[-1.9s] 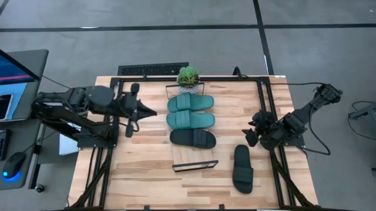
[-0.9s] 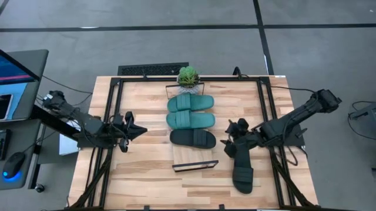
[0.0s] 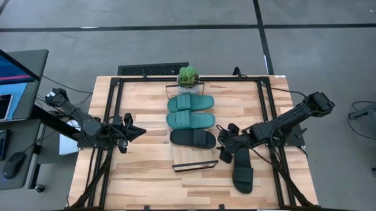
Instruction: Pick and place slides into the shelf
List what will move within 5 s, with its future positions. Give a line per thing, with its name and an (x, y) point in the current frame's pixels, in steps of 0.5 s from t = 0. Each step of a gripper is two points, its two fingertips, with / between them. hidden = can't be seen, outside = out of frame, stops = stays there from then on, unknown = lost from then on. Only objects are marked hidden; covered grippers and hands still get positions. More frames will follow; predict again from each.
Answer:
robot's right gripper: (217, 148)/(219, 141) (219, 146)/(219, 145) (218, 152)/(218, 152) (219, 154)/(219, 154) (214, 153)/(214, 153) (212, 145)/(212, 145) (218, 150)/(218, 150) (232, 130)/(232, 129) (253, 131)/(256, 128) (263, 150)/(269, 144) (259, 171)/(265, 162)

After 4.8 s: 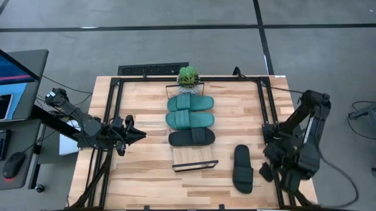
black slide sandal: (243, 169) (243, 169) (243, 169) (243, 169) (242, 168) (242, 166) (242, 166) (239, 165) (242, 163) (243, 160) (237, 156)
robot's right gripper: (263, 163)/(270, 155) (252, 175)/(258, 166) (248, 184)/(254, 176) (251, 190)/(259, 183) (251, 182)/(260, 177) (248, 179)/(255, 175) (247, 176)/(252, 173) (247, 175)/(248, 175) (251, 173)/(251, 173) (260, 168)/(260, 168) (251, 162)/(251, 162)

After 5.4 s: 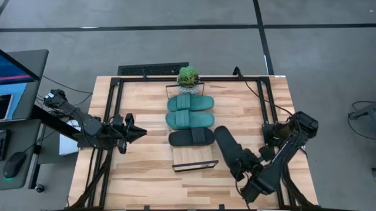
black slide sandal: (230, 149) (229, 134) (223, 121) (220, 121) (220, 128) (222, 132) (222, 133) (222, 134) (222, 134) (221, 133) (219, 129)
robot's left gripper: (147, 131)/(146, 133) (146, 133)/(146, 135) (146, 129)/(146, 131) (147, 121)/(146, 123) (161, 122)/(157, 122) (178, 131)/(177, 130) (180, 129)/(180, 127) (188, 123)/(188, 121) (190, 121)/(189, 120) (190, 119)/(190, 117) (190, 118)/(190, 116)
robot's right gripper: (244, 156)/(244, 156) (248, 143)/(248, 143) (238, 120)/(238, 120) (238, 118)/(238, 118) (238, 123)/(238, 123) (240, 126)/(240, 126) (240, 127)/(240, 127) (240, 126)/(240, 126) (240, 126)/(240, 126) (240, 126)/(240, 126) (236, 121)/(236, 121)

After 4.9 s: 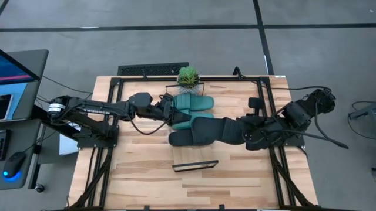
black slide sandal: (220, 130) (216, 125) (212, 121) (209, 121) (206, 121) (204, 122) (205, 121) (206, 116) (200, 106) (192, 108) (189, 118)
robot's left gripper: (190, 118)/(190, 116) (190, 118)/(190, 116) (190, 119)/(190, 117) (190, 119)/(190, 118) (190, 120)/(190, 120) (190, 118)/(190, 118) (190, 117)/(190, 118) (190, 113)/(190, 113) (184, 107)/(185, 107) (175, 111)/(176, 111) (178, 126)/(179, 126)
robot's right gripper: (237, 122)/(237, 122) (233, 117)/(233, 117) (229, 112)/(229, 112) (224, 113)/(224, 113) (221, 114)/(221, 114) (221, 116)/(221, 112) (227, 122)/(226, 106) (235, 125)/(233, 106) (243, 122)/(242, 102) (248, 119)/(247, 98) (252, 118)/(251, 98)

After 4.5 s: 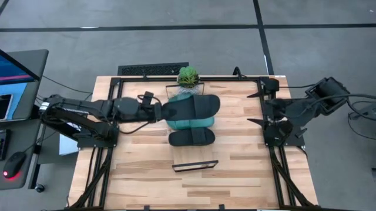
black slide sandal: (192, 108) (189, 118) (186, 128) (185, 137) (186, 143) (189, 148) (191, 151) (191, 153) (190, 154) stops
robot's left gripper: (175, 111)/(176, 111) (178, 126)/(179, 126) (177, 138)/(177, 137) (166, 141)/(166, 141) (168, 146)/(168, 146) (175, 153)/(175, 152) (178, 155)/(178, 155) (177, 158)/(177, 158) stops
robot's right gripper: (248, 119)/(247, 98) (252, 118)/(251, 98) (256, 127)/(254, 107) (250, 129)/(250, 109) (244, 129)/(245, 110) (245, 132)/(245, 113) (246, 135)/(246, 116) (247, 137)/(246, 118) stops

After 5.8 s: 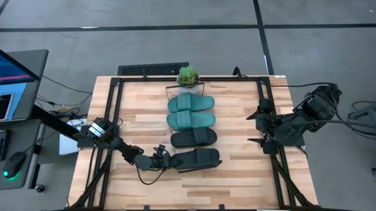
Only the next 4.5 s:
robot's left gripper: (183, 163)/(183, 163) (182, 164)/(183, 163) (183, 164)/(184, 163) (181, 162)/(182, 161) (180, 162)/(181, 162) (178, 161)/(179, 160) (178, 162)/(179, 162) (177, 163)/(178, 163) (175, 163)/(176, 163) (173, 164)/(174, 164)

